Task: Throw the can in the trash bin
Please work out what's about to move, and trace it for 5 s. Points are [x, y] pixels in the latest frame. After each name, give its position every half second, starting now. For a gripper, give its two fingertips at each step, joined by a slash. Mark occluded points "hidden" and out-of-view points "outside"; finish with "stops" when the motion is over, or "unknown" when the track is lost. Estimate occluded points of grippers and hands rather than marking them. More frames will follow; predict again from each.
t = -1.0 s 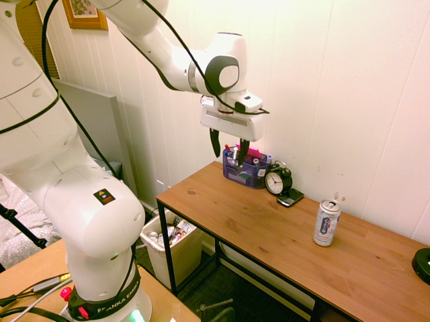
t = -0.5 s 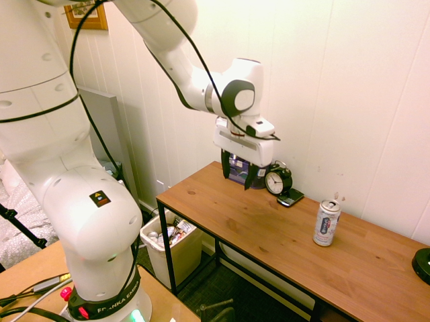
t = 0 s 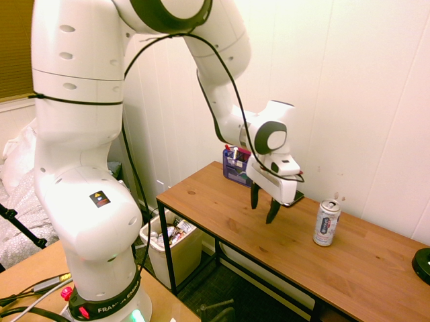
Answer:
silver drink can: [327, 223] [326, 223] [325, 225] [325, 225] [328, 224] [279, 183] [224, 137] [168, 91] [141, 79] [142, 81] [151, 88]
gripper: [271, 224]/[257, 210] [307, 243]/[299, 225] [330, 235]/[323, 217] [330, 236]/[322, 219] [328, 233]/[322, 220] [326, 221]/[322, 215] [281, 175]/[275, 170] [182, 103]/[175, 101] [145, 84]/[138, 84] [141, 82]/[134, 82] [148, 77]/[138, 76]

